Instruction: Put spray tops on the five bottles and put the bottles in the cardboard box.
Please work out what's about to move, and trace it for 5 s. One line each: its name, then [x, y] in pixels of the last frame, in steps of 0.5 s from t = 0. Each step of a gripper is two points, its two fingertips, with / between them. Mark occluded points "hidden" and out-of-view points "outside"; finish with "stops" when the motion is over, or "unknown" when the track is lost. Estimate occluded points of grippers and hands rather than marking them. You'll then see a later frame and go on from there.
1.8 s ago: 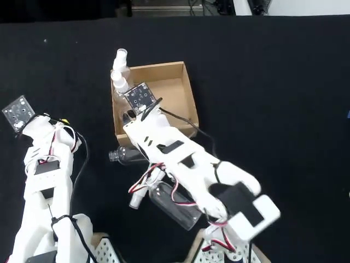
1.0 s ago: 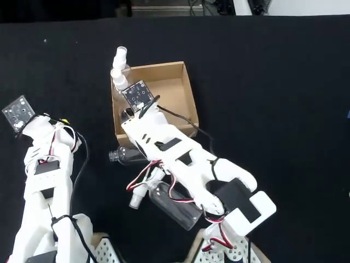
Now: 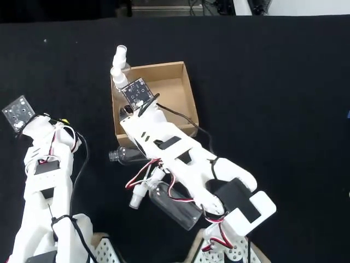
clear plastic bottle: [173, 205] [173, 205] [173, 205] [173, 205] [173, 205] [173, 205] [173, 205] [173, 206] [173, 206] [189, 184] [243, 165]
white spray top with tube: [143, 184] [143, 184] [143, 184] [143, 184] [143, 184] [143, 184] [143, 184] [143, 186] [141, 192] stops
right gripper: [121, 108]/[126, 106] [123, 107]/[128, 105] [135, 106]/[140, 104] [166, 124]/[171, 122] [191, 157]/[199, 153] [186, 167]/[200, 158] [170, 193]/[186, 179] [161, 209]/[178, 193] [162, 210]/[177, 194] [180, 190]/[195, 176] [234, 172]/[253, 167]

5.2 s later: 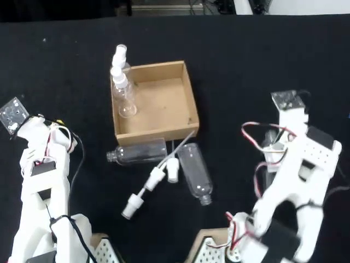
clear plastic bottle: [271, 163] [288, 171] [290, 173] [283, 169] [278, 167] [266, 131] [242, 105] [252, 112] [262, 113] [265, 113] [266, 114]
white spray top with tube: [141, 194] [141, 194] [141, 194] [141, 194] [141, 194] [141, 194] [141, 194] [141, 194] [141, 194] [141, 194] [130, 186]
left gripper: [58, 135]/[65, 131] [58, 135]/[65, 131] [58, 135]/[65, 131] [58, 135]/[65, 131] [58, 135]/[65, 131] [60, 137]/[67, 134] [59, 144]/[66, 142] [92, 170]/[102, 175] [117, 190]/[129, 200] [125, 197]/[136, 207] [113, 194]/[121, 204]
right gripper: [263, 169]/[283, 169] [276, 164]/[296, 167] [279, 167]/[299, 169] [273, 169]/[294, 169] [267, 168]/[289, 167] [255, 135]/[278, 135] [226, 120]/[253, 118] [234, 123]/[260, 125] [242, 123]/[268, 128] [244, 122]/[270, 128] [244, 122]/[271, 129]

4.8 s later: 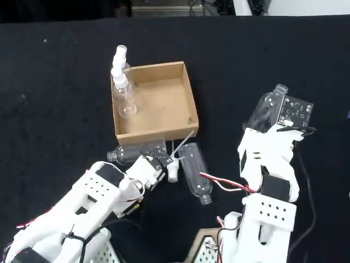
clear plastic bottle: [266, 113] [266, 114] [266, 114] [261, 114] [258, 115] stops
white spray top with tube: [143, 193] [110, 176] [61, 167] [35, 168] [34, 172] [37, 175] [38, 178] [39, 190] [36, 195] [35, 195] [33, 196]
left gripper: [128, 201]/[137, 209] [90, 185]/[97, 196] [44, 179]/[52, 192] [20, 182]/[31, 195] [23, 186]/[27, 190] [32, 191]/[22, 181] [31, 193]/[22, 183] [25, 197]/[25, 184] [20, 190]/[34, 179] [23, 189]/[48, 176] [23, 189]/[37, 181]

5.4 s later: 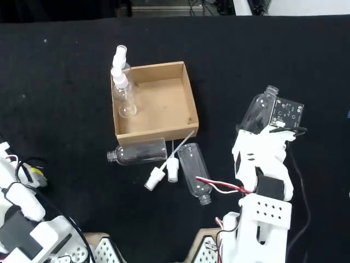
clear plastic bottle: [258, 115] [251, 115] [244, 115] [236, 115] [223, 117] [214, 110] [207, 104] [206, 107] [206, 107] [211, 98] [204, 113]
white spray top with tube: hidden hidden hidden [40, 132] [38, 137] [104, 88] [162, 44] [171, 37] [162, 43] [162, 43] [157, 50]
left gripper: [24, 190]/[44, 181] [27, 162]/[44, 153] [30, 133]/[45, 126] [31, 110]/[44, 104] [28, 110]/[43, 104] [95, 69]/[116, 70] [154, 32]/[179, 38] [160, 22]/[187, 26] [143, 30]/[175, 33] [143, 30]/[175, 33] [132, 39]/[169, 41]
right gripper: [238, 124]/[265, 129] [232, 125]/[259, 128] [226, 127]/[253, 127] [218, 128]/[245, 126] [204, 127]/[233, 124] [194, 118]/[225, 114] [186, 111]/[218, 107] [186, 115]/[217, 111] [186, 115]/[217, 111] [188, 102]/[224, 102] [185, 123]/[214, 117]

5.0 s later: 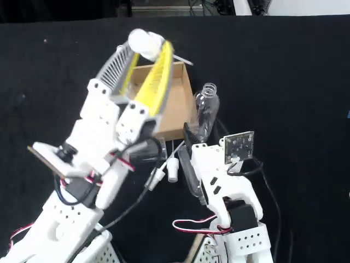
clear plastic bottle: [204, 113] [204, 113] [206, 110] [208, 106] [211, 104] [214, 105] [218, 106] [219, 106] [216, 107] [212, 108] [212, 108]
white spray top with tube: [157, 50] [187, 65] [197, 58] [207, 51] [215, 53] [220, 70] [227, 82] [229, 85] [225, 86] [221, 87] [221, 87]
left gripper: [132, 39]/[169, 41] [175, 49]/[203, 57] [188, 42]/[215, 50] [201, 34]/[226, 43] [212, 36]/[235, 46] [217, 54]/[238, 64] [213, 64]/[247, 81] [155, 59]/[196, 74] [154, 80]/[192, 92] [171, 106]/[203, 117] [194, 106]/[234, 131]
right gripper: [185, 123]/[214, 117] [185, 123]/[214, 117] [187, 118]/[217, 113] [189, 114]/[219, 110] [191, 111]/[223, 107] [195, 111]/[228, 107] [198, 111]/[230, 108] [198, 111]/[230, 108] [196, 112]/[227, 109] [192, 113]/[224, 110] [192, 113]/[224, 110]

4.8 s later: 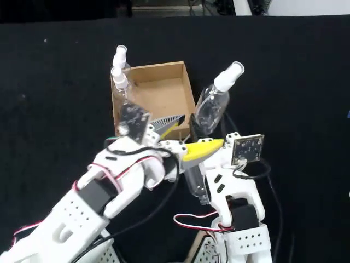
clear plastic bottle: [212, 108] [212, 108] [213, 108] [214, 109] [214, 109] [214, 109] [215, 108] [217, 107] [218, 107] [215, 103] [211, 96]
white spray top with tube: [221, 87] [222, 86] [223, 86] [224, 87] [225, 88] [226, 89] [227, 88] [229, 87] [230, 86] [227, 82] [222, 76]
left gripper: [185, 115]/[224, 141] [199, 96]/[239, 120] [205, 90]/[243, 115] [207, 90]/[241, 115] [209, 90]/[238, 113] [210, 90]/[234, 110] [211, 89]/[235, 108] [212, 88]/[236, 108] [213, 87]/[237, 107] [211, 84]/[234, 103] [206, 79]/[230, 98]
right gripper: [192, 113]/[224, 110] [192, 113]/[224, 110] [193, 113]/[224, 110] [193, 114]/[224, 110] [193, 114]/[225, 110] [194, 114]/[225, 111] [194, 114]/[226, 111] [195, 114]/[227, 111] [192, 116]/[230, 112] [190, 120]/[241, 116] [193, 121]/[252, 118]

